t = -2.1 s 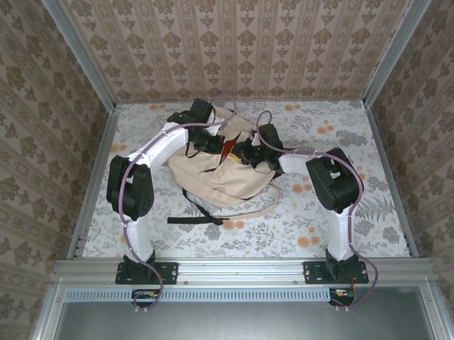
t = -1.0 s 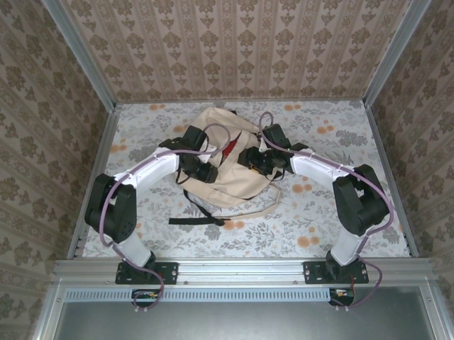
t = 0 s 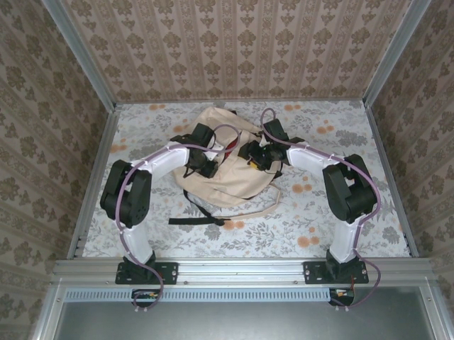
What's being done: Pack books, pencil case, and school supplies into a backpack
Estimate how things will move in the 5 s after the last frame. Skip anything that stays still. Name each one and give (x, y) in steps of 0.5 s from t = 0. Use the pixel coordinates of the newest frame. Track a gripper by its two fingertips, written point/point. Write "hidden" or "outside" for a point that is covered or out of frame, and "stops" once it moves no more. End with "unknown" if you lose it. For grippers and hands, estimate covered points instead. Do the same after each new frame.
beige backpack: (226, 160) (226, 160) (226, 160) (226, 160) (235, 166) (246, 174) stops
robot's left gripper: (210, 170)/(213, 171) (211, 168)/(211, 168) (211, 159)/(211, 159) (212, 160)/(212, 160) (221, 163)/(221, 163) (237, 159)/(237, 159) (206, 155)/(218, 156) (182, 170)/(195, 164) (178, 171)/(192, 164) (178, 171)/(193, 163) (188, 171)/(201, 163)
robot's right gripper: (239, 155)/(248, 161) (239, 144)/(248, 150) (239, 139)/(247, 144) (241, 140)/(241, 140) (250, 146)/(250, 147) (269, 160)/(270, 160) (275, 156)/(286, 162) (238, 163)/(252, 158) (223, 168)/(233, 163) (227, 166)/(234, 163) (235, 160)/(236, 160)

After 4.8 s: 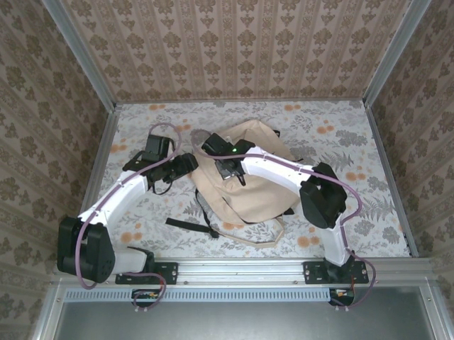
robot's left gripper: (181, 171)/(195, 163) (208, 175)/(219, 168) (220, 182)/(225, 176) (225, 178)/(225, 178) (221, 176)/(221, 176) (215, 178)/(215, 178) (237, 166)/(244, 163) (239, 175)/(245, 175) (243, 175)/(243, 175) (236, 175)/(236, 175) (231, 173)/(231, 173)
robot's right gripper: (232, 163)/(233, 163) (239, 157)/(240, 157) (241, 159)/(241, 159) (240, 158)/(241, 158) (255, 152)/(255, 152) (271, 145)/(271, 145) (266, 145)/(266, 145) (264, 147)/(265, 147) (265, 146)/(265, 146) (277, 143)/(278, 143) (286, 143)/(286, 143)

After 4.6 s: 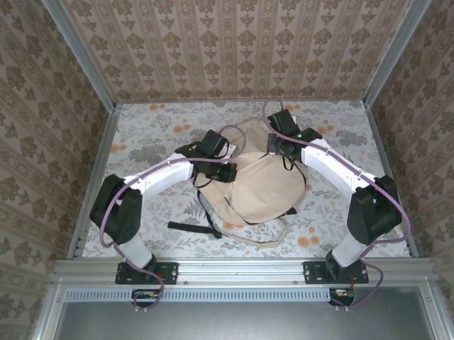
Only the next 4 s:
beige backpack: (251, 173) (247, 171) (243, 169) stops
robot's left gripper: (235, 176)/(235, 176) (231, 173)/(231, 173) (224, 154)/(224, 154) (195, 144)/(209, 140) (138, 144)/(160, 133) (116, 169)/(139, 156) (123, 173)/(147, 165) (132, 166)/(157, 162) (133, 160)/(157, 157)
robot's right gripper: (280, 141)/(280, 141) (287, 143)/(287, 143) (289, 147)/(289, 147) (272, 138)/(286, 142) (308, 120)/(337, 127) (328, 154)/(355, 162) (314, 155)/(340, 158) (305, 155)/(330, 155) (308, 155)/(333, 156)

